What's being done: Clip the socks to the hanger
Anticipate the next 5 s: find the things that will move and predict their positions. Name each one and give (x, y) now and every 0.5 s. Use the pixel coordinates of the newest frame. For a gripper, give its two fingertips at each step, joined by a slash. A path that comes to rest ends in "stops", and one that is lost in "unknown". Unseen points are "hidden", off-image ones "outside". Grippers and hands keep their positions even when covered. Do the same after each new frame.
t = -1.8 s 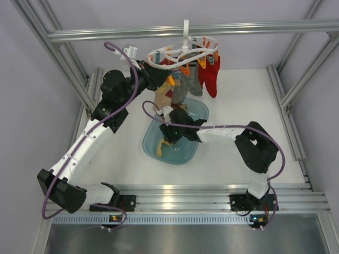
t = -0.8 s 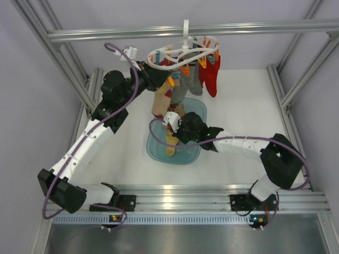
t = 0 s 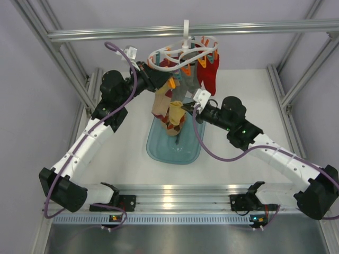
yellow sock: (176, 112) (172, 106) (172, 102) (172, 100) (169, 96) (163, 89) (159, 83) (162, 84) (158, 83) (157, 81) (156, 79)
robot's left gripper: (171, 73)/(172, 74) (173, 75)/(174, 75) (174, 75)/(175, 75) (174, 75)/(175, 75) (172, 81)/(178, 82) (158, 77)/(162, 76) (151, 75)/(157, 74) (144, 74)/(150, 72) (142, 76)/(148, 77) (140, 80)/(147, 83) (147, 78)/(153, 80)
robot's right gripper: (181, 105)/(182, 105) (177, 98)/(177, 98) (177, 92)/(177, 91) (178, 88)/(178, 87) (177, 87)/(177, 86) (176, 95)/(179, 88) (193, 91)/(200, 83) (180, 87)/(185, 78) (168, 79)/(172, 69) (167, 81)/(171, 73) (163, 84)/(168, 76)

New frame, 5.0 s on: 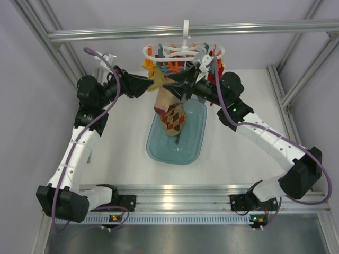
yellow sock: (156, 79) (157, 81) (157, 79) (157, 76) (155, 77) (154, 77) (155, 77) (157, 79) (156, 87) (157, 83) (158, 80)
robot's left gripper: (147, 78)/(153, 80) (158, 67)/(162, 69) (156, 66)/(161, 66) (157, 65)/(161, 65) (159, 62)/(161, 62) (161, 62)/(161, 62) (162, 64)/(162, 64) (162, 66)/(165, 66) (161, 68)/(168, 68) (157, 66)/(165, 66) (161, 67)/(169, 66)
robot's right gripper: (163, 84)/(168, 76) (166, 77)/(172, 70) (166, 78)/(173, 71) (163, 81)/(171, 73) (163, 82)/(172, 72) (161, 79)/(170, 68) (162, 74)/(168, 66) (164, 71)/(166, 69) (163, 72)/(165, 70) (164, 73)/(166, 71) (164, 75)/(166, 73)

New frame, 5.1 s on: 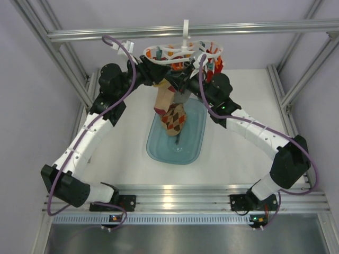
yellow sock: (158, 79) (159, 79) (157, 82) (154, 86) (155, 83) stops
tan argyle sock: (174, 119) (174, 119) (174, 119) (174, 119) (174, 119) (174, 119) (173, 118) (177, 120) (179, 122) (183, 127) (185, 130)
tan argyle sock: (173, 121) (173, 121) (173, 121) (173, 121) (173, 121) (173, 121) (172, 120) (172, 128) (172, 131) stops
robot's left gripper: (162, 67)/(170, 67) (164, 66)/(171, 65) (166, 66)/(171, 65) (165, 62)/(166, 62) stops
robot's right gripper: (164, 75)/(166, 73) (164, 74)/(166, 72) (165, 75)/(167, 73) (166, 93)/(174, 84) (173, 121)/(177, 113) (174, 131)/(177, 124) (176, 124)/(177, 124) (177, 102)/(177, 102) (176, 104)/(176, 103) (189, 122)/(193, 117) (178, 120)/(179, 113)

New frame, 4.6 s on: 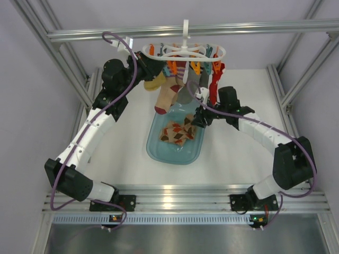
tan argyle sock: (185, 129) (185, 131) (182, 132) (185, 123) (186, 115) (185, 107) (184, 99) (183, 94) stops
robot's right gripper: (190, 123)/(193, 117) (178, 127)/(178, 119) (180, 132)/(180, 130) (178, 119)/(178, 118) (188, 96)/(188, 96) (188, 87)/(188, 86) (185, 85)/(185, 85) (182, 83)/(182, 83) stops

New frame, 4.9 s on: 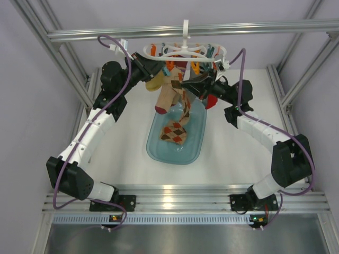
yellow sock: (155, 81) (154, 81) (154, 81) (153, 80) (152, 78) (153, 80) (162, 70) (158, 72) (155, 72) (160, 69) (157, 74)
tan argyle sock: (181, 95) (179, 95) (178, 94) (176, 93) (169, 91) (169, 94) (155, 81) (160, 87) (166, 86) stops
robot's left gripper: (163, 63)/(164, 62) (163, 63)/(164, 63) (164, 63)/(165, 63) (159, 66)/(164, 63) (150, 72)/(159, 67) (142, 78)/(152, 76) (146, 78)/(153, 78) (155, 66)/(163, 68) (156, 58)/(164, 58) (160, 56)/(164, 56) (164, 58)/(164, 58)
robot's right gripper: (180, 83)/(180, 83) (178, 79)/(178, 79) (175, 81)/(175, 81) (175, 80)/(175, 80) (175, 94)/(179, 84) (171, 79)/(179, 68) (168, 75)/(174, 68) (171, 78)/(176, 71) (171, 79)/(176, 72) (171, 79)/(177, 72) (167, 75)/(174, 67)

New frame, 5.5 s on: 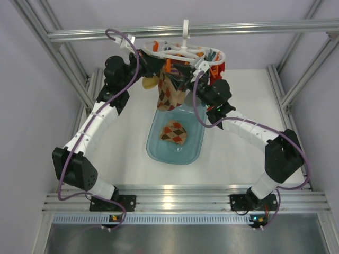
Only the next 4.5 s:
robot's right gripper: (166, 72)/(173, 65) (169, 67)/(170, 67) (169, 67)/(170, 67) (169, 69)/(170, 68) (169, 70)/(170, 69) (169, 70)/(170, 69) (170, 70)/(171, 69) (169, 82)/(175, 75) (168, 79)/(173, 73) (167, 75)/(169, 73)

